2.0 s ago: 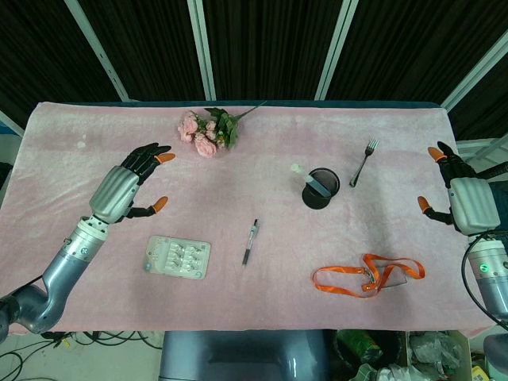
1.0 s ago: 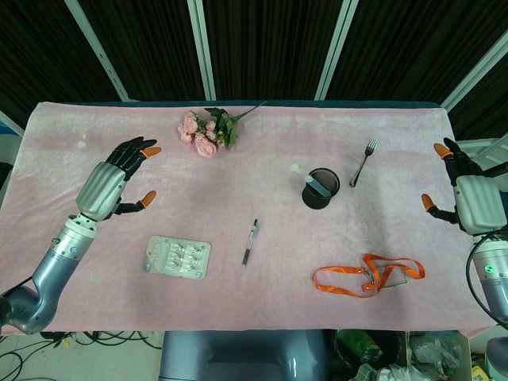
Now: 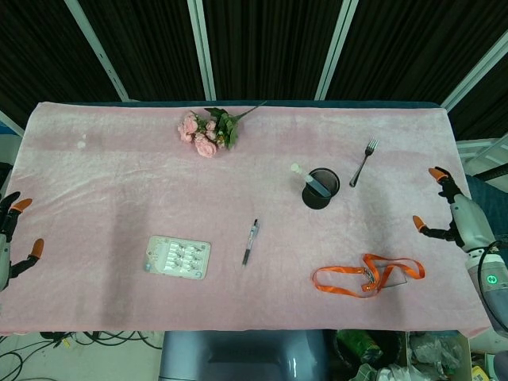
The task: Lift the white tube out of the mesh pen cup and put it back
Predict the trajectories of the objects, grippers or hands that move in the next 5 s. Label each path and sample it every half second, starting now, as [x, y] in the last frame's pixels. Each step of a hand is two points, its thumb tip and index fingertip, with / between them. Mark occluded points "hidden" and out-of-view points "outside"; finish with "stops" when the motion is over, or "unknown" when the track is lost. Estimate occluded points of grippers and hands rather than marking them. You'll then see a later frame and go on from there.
test tube with white cap: [313, 182] [313, 182] [313, 182] [313, 182] [313, 182] [313, 182] [313, 182] [313, 182] [310, 181] [312, 171] [316, 158]
left robot hand: [41, 239]/[32, 200] [33, 243]/[22, 204] [30, 244]/[18, 204] [30, 243]/[17, 203] [29, 242]/[15, 203] [25, 241]/[12, 202] [24, 240]/[9, 202] [22, 240]/[8, 201] [21, 240]/[6, 201] stops
right robot hand: [414, 216]/[429, 169] [375, 205]/[377, 169] [340, 193]/[337, 171] [323, 188]/[321, 171] [321, 188]/[319, 173] [318, 188]/[316, 176] [315, 188]/[314, 177] [314, 188]/[315, 178] [312, 188]/[313, 178] [314, 178]/[315, 169] [317, 167]/[320, 156]

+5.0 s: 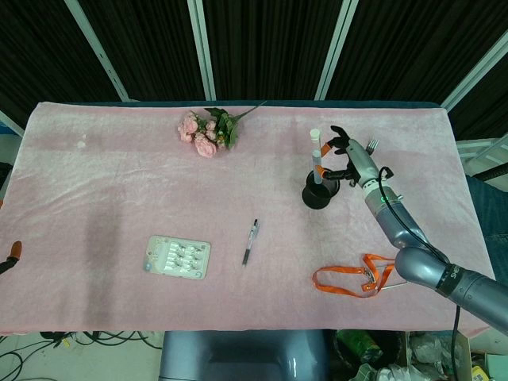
test tube with white cap: [317, 157] [329, 133] [349, 148] [314, 194] [314, 183] [332, 171] [327, 189] [320, 200] [330, 181] [346, 170] [330, 196]
right robot hand: [317, 166]/[320, 156] [319, 146]/[328, 133] [337, 159]/[337, 144] [315, 202]/[316, 185] [315, 194]/[319, 178] [324, 183]/[321, 169] [322, 199]/[320, 185] [326, 207]/[325, 196] [328, 191]/[326, 179] [337, 180]/[334, 167] [332, 203]/[330, 191]

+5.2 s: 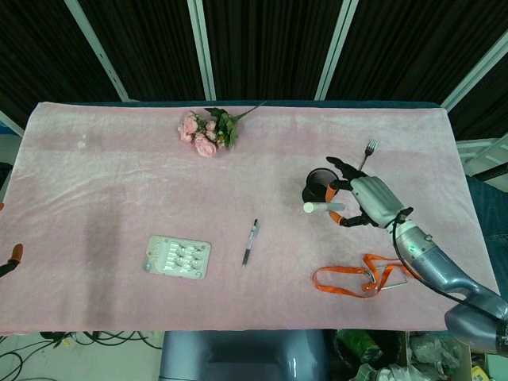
test tube with white cap: [323, 207] [323, 194] [333, 164] [333, 158] [329, 163] [324, 172] [321, 178] [316, 184] stops
right robot hand: [329, 212]/[328, 201] [326, 202]/[326, 191] [326, 178]/[325, 164] [331, 169]/[333, 157] [329, 172]/[332, 161] [324, 181]/[327, 171] [321, 187]/[323, 177] [318, 191]/[319, 182] [315, 192]/[316, 183] [317, 189]/[315, 179] [324, 181]/[321, 165]

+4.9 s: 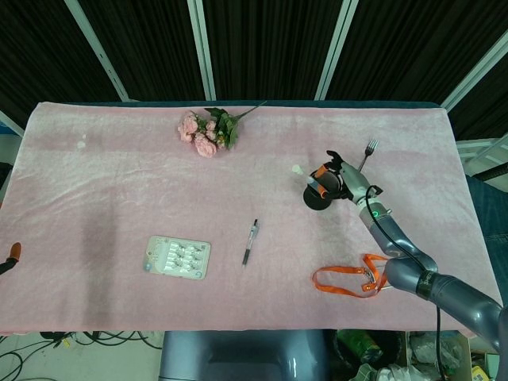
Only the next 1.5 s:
right robot hand: [319, 187]/[314, 176] [349, 178]/[351, 148] [392, 216]/[402, 171] [412, 265]/[421, 221]

